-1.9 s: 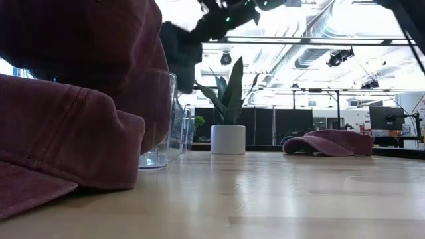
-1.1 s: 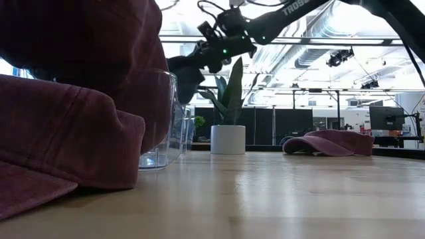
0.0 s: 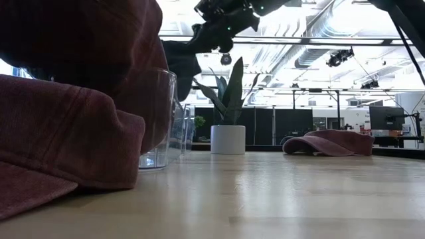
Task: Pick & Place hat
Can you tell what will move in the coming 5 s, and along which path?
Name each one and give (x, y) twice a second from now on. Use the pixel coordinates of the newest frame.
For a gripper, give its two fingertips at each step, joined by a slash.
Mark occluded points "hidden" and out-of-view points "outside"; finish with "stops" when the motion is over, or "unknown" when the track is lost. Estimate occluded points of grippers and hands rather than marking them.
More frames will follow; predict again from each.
dark teal cap: (169, 72) (169, 82) (169, 90) (169, 91) (169, 93) (169, 93) (166, 91) (169, 92) (166, 99) (163, 106) (163, 103)
robot's left gripper: (141, 44)/(141, 44) (148, 49)/(148, 49) (149, 57)/(149, 57) (131, 60)/(130, 60) (139, 37)/(133, 33) (151, 73)/(151, 73) (151, 56)/(151, 56) (186, 79)/(186, 79) (166, 77)/(166, 77) (118, 77)/(118, 77) (180, 64)/(180, 64)
robot's right gripper: (182, 51)/(181, 51) (181, 67)/(180, 67) (181, 76)/(181, 76) (193, 80)/(189, 81) (199, 69)/(189, 72) (224, 81)/(215, 84) (229, 63)/(222, 62) (235, 67)/(229, 67) (240, 63)/(234, 63) (240, 63)/(234, 63) (243, 66)/(237, 66)

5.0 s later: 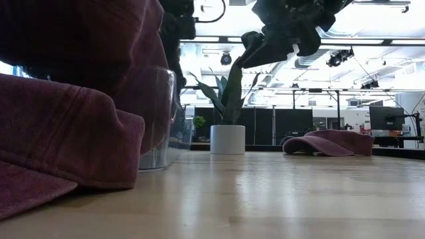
maroon cap: (329, 143) (329, 143) (329, 143) (329, 143) (329, 143) (329, 142) (325, 141) (322, 140) (315, 140) (294, 144) (284, 144)
robot's left gripper: (180, 64)/(180, 64) (191, 41)/(191, 41) (218, 15)/(218, 15) (181, 5)/(181, 5) (176, 38)/(176, 38) (164, 26)/(164, 26) (169, 19)/(169, 19) outside outside outside outside
robot's right gripper: (243, 66)/(237, 66) (249, 67)/(245, 65) (309, 58)/(303, 60) (352, 80)/(347, 82) (317, 93)/(317, 94) (319, 119)/(326, 117) (333, 141)/(338, 139) (334, 128)/(334, 128) (333, 105)/(328, 106) (340, 130)/(328, 125) (333, 144)/(331, 144)

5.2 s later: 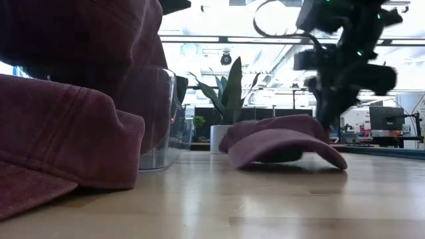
maroon cap: (282, 142) (280, 122) (278, 101) (298, 120) (325, 136) (336, 140) (333, 142) (329, 144) (328, 145) (328, 145) (322, 141)
robot's right gripper: (318, 131)/(317, 130) (295, 80)/(295, 80) (284, 55)/(284, 55) (295, 87)/(295, 87) (356, 142)/(349, 140) (339, 93)/(333, 95) (323, 142)/(324, 141) (299, 133)/(297, 135) (346, 111)/(332, 116) (424, 153)/(373, 140) (376, 153)/(373, 151)

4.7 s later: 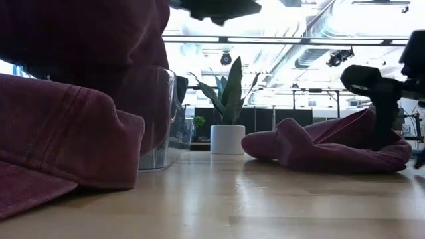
maroon cap: (328, 145) (319, 139) (305, 116) (305, 98) (309, 101) (309, 118) (309, 119) (307, 119) (307, 119) (309, 123) (313, 131)
robot's left gripper: outside outside (307, 18)/(306, 20) (298, 35)/(294, 34) (292, 40)/(292, 40) (285, 51)/(285, 51) (285, 51)/(284, 51) (285, 49)/(285, 49) (283, 49)/(283, 49) (284, 48)/(283, 48) (306, 25)/(306, 19)
robot's right gripper: (415, 167)/(376, 153) (352, 127)/(348, 126) (327, 89)/(326, 89) (332, 63)/(331, 63) (341, 65)/(339, 66) (398, 88)/(363, 93) (407, 164)/(360, 139) (389, 167)/(361, 155) (343, 118)/(335, 118) (347, 162)/(347, 162) (343, 160)/(343, 160)

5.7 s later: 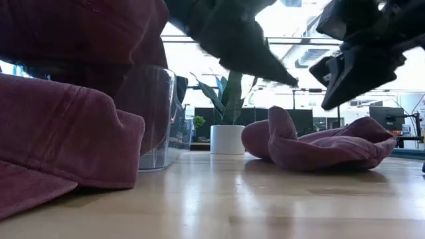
maroon cap: (317, 143) (310, 144) (308, 145) (307, 147) (312, 145) (312, 145) (307, 147) (309, 146) (308, 144) (307, 142) (303, 139)
robot's left gripper: (297, 59)/(297, 56) (275, 53)/(276, 50) (285, 90)/(286, 85) (265, 130)/(269, 128) (273, 112)/(278, 111) (299, 125)/(305, 125) (307, 147)/(311, 145) (309, 137)/(313, 133) (290, 129)/(295, 128) (291, 141)/(296, 142) (290, 141)/(292, 143)
robot's right gripper: (325, 110)/(325, 110) (267, 132)/(267, 132) (324, 117)/(324, 117) (358, 160)/(358, 160) (354, 143)/(354, 143) (339, 132)/(339, 132) (340, 132)/(339, 132) (357, 124)/(353, 124) (385, 151)/(354, 140) (352, 167)/(346, 164) (345, 132)/(343, 132)

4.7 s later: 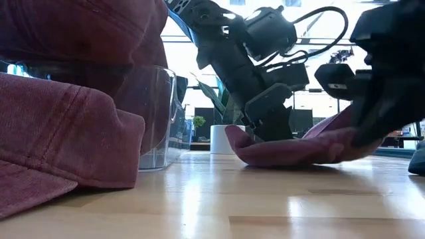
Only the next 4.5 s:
maroon cap: (307, 141) (302, 139) (281, 143) (281, 143) (281, 143) (280, 143) (292, 121) (300, 104) (297, 96) (313, 66)
clear plastic bin: (99, 118) (99, 118) (99, 118) (99, 118) (98, 118) (90, 118) stops
robot's left gripper: (294, 141)/(297, 141) (288, 140)/(289, 144) (269, 129)/(269, 130) (272, 111)/(272, 111) (252, 124)/(240, 131) (238, 143)/(237, 144) (254, 85)/(253, 85) (266, 45)/(266, 45) (262, 48)/(262, 48) outside
robot's right gripper: (354, 145)/(350, 144) (344, 131)/(342, 131) (371, 96)/(344, 100) outside/(398, 33) outside/(403, 32) outside/(395, 47) (417, 101)/(380, 96) (370, 119)/(340, 106) (334, 138)/(329, 134) outside

